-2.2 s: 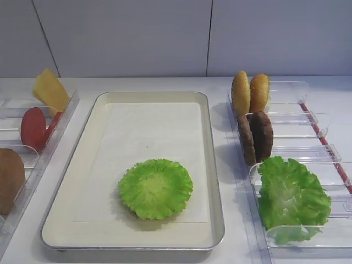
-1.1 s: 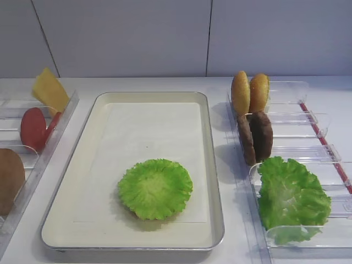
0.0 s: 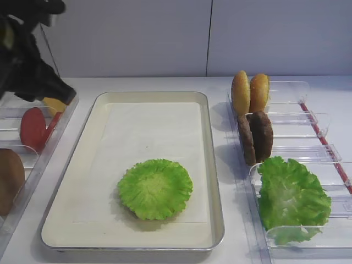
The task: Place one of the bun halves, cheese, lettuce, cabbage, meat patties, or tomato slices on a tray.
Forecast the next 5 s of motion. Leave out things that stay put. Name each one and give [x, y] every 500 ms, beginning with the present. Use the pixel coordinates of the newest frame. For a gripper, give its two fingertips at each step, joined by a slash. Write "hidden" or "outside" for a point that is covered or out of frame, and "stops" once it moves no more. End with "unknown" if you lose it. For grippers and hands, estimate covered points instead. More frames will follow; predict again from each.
red tomato slice: [51, 130] [51, 130] [51, 130] [49, 131] [44, 122] [29, 122] [63, 131] [122, 131] [139, 148] [147, 167] [149, 173]
robot's left gripper: [26, 86]/[44, 94] [49, 102]/[64, 110] [50, 116]/[65, 124] [51, 125]/[59, 129] [46, 114]/[49, 116] [22, 105]/[26, 107] [59, 121]/[63, 121] [117, 116]/[119, 114] [129, 149]/[131, 147] [141, 165]/[142, 163] [138, 166]/[140, 164]

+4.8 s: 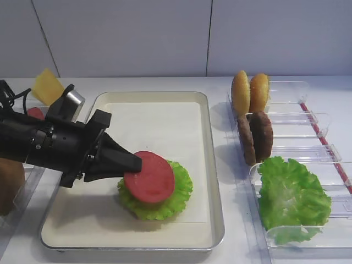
red tomato slice: [149, 177] [150, 170] [152, 176] [151, 179] [148, 182] [147, 185] stops
robot's left gripper: [138, 169]/[140, 167] [139, 164]/[141, 161] [142, 169]/[143, 167] [140, 172]/[147, 164] [133, 177]/[150, 163] [123, 175]/[142, 164] [77, 133]/[99, 132] [11, 63]/[37, 68] outside outside outside

